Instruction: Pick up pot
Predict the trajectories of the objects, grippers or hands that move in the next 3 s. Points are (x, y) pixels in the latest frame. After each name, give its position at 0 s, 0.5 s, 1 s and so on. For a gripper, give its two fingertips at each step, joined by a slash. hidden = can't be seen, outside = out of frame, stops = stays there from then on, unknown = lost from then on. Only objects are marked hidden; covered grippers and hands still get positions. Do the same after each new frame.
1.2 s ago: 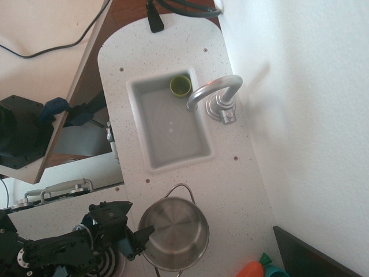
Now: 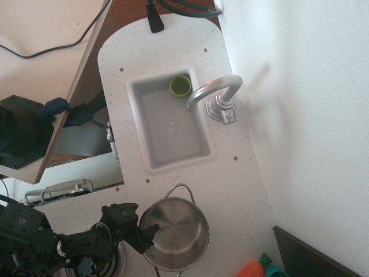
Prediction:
steel pot: (174, 233) (174, 233) (173, 233) (167, 231) (163, 237) (160, 245) (158, 249)
black robot gripper: (159, 229)/(158, 224) (156, 228)/(155, 218) (155, 227)/(153, 213) (157, 228)/(149, 210) (153, 235)/(146, 214) (149, 244)/(144, 220) (146, 249)/(142, 223)

